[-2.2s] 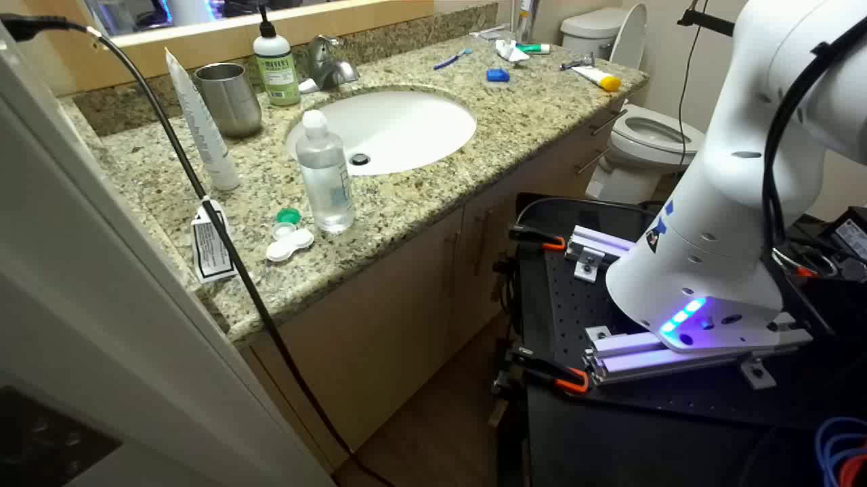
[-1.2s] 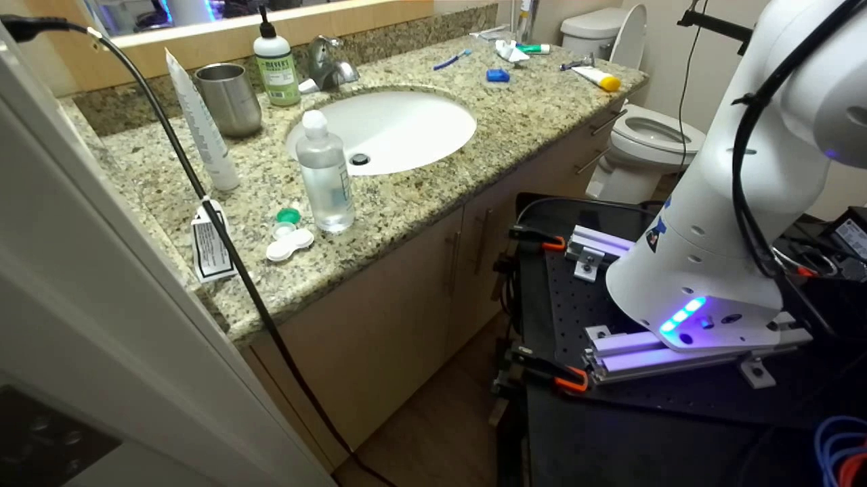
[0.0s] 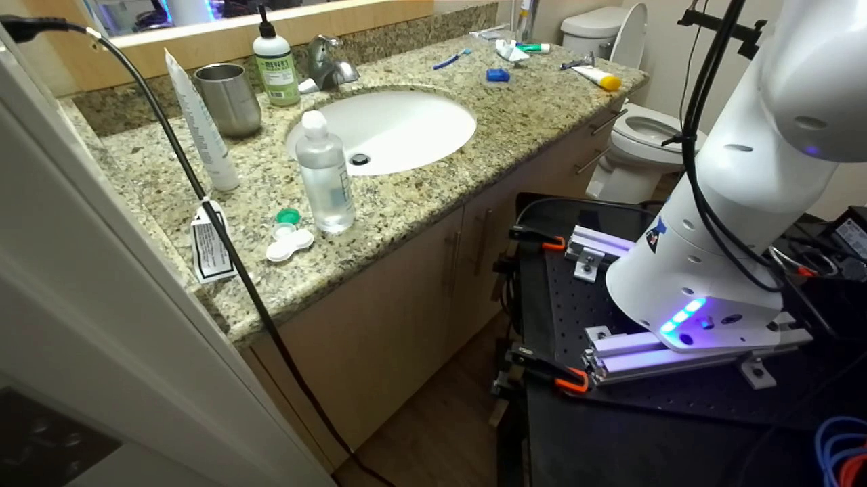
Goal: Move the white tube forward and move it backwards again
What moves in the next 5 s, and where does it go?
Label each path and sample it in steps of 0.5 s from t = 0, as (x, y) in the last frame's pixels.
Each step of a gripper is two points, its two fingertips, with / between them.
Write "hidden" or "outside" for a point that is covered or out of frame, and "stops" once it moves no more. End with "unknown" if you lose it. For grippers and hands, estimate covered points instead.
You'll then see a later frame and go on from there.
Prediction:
white toothpaste tube: (511, 51) (511, 51) (511, 51) (511, 51) (511, 51) (511, 51) (512, 51) (507, 45) (494, 4) hidden hidden
gripper: outside outside outside (521, 9)/(492, 13) (524, 36)/(497, 44) (525, 47)/(499, 57) (521, 57)/(506, 62) (511, 53)/(508, 54) (503, 7)/(499, 8) outside outside

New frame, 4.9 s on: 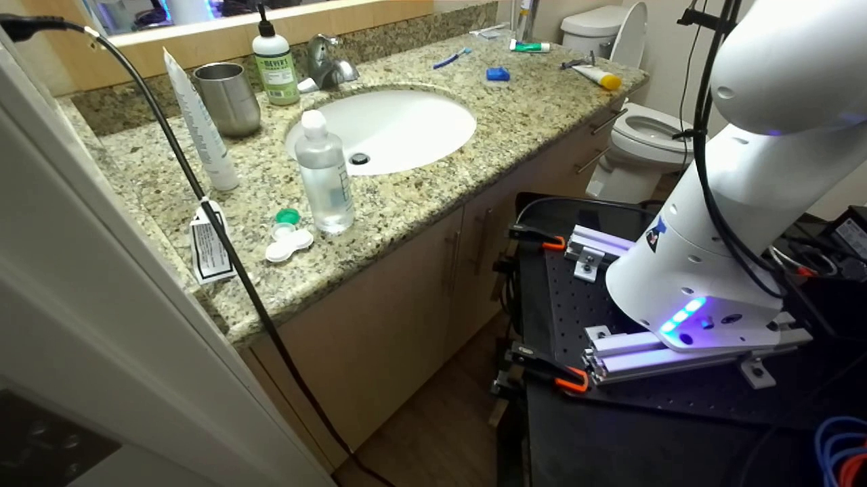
white toothpaste tube: hidden hidden (462, 42) (462, 46) (468, 52) (509, 45) (545, 39) (548, 39) (576, 78) (580, 93) (533, 88)
gripper: outside outside (485, 22)/(486, 24) (468, 46)/(469, 49) (484, 54)/(485, 56) (530, 41)/(533, 41) (563, 32)/(568, 32) (560, 35)/(565, 36) (580, 76)/(585, 76) (583, 92)/(589, 92) (536, 85)/(541, 87)

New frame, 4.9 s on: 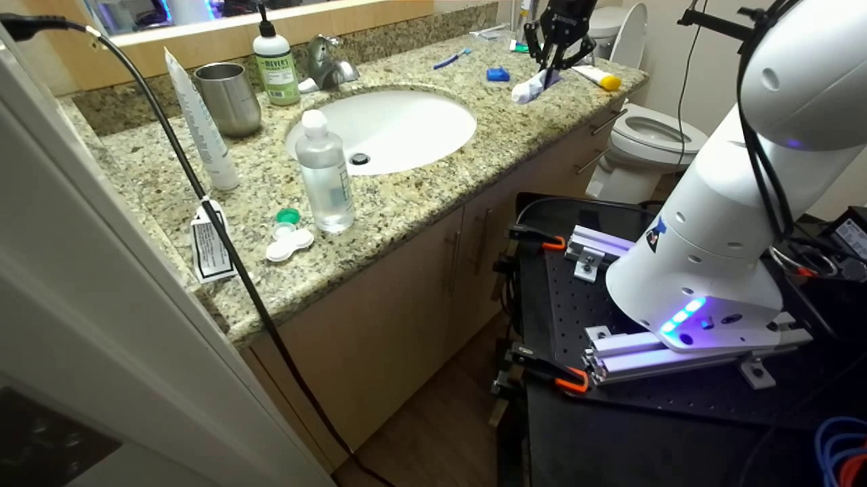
white toothpaste tube: (534, 87) (530, 96) (537, 107) (532, 109) (530, 115) stops
gripper: (539, 85)/(544, 86) (535, 91)/(540, 93) (542, 103)/(547, 104) (537, 102)/(542, 104) (520, 107)/(542, 114) (515, 94)/(552, 99) (524, 83)/(568, 79) (529, 69)/(576, 65) (513, 95)/(555, 98) (517, 108)/(554, 115) (515, 123)/(538, 127)

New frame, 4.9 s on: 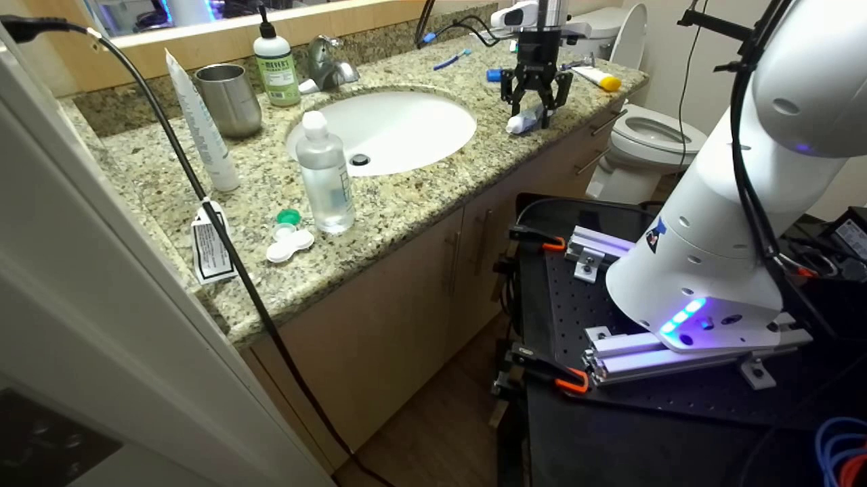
white toothpaste tube: (530, 118) (518, 115) (508, 86) (502, 18) (489, 14) (493, 0) hidden (527, 1) (542, 15) (523, 38) (519, 51)
gripper: (516, 122)/(544, 127) (514, 122)/(527, 124) (503, 100)/(509, 102) (493, 27)/(496, 27) (486, 26)/(488, 26) outside outside (524, 4)/(524, 6) (543, 17)/(544, 19) (511, 50)/(511, 52) (510, 58)/(510, 61)

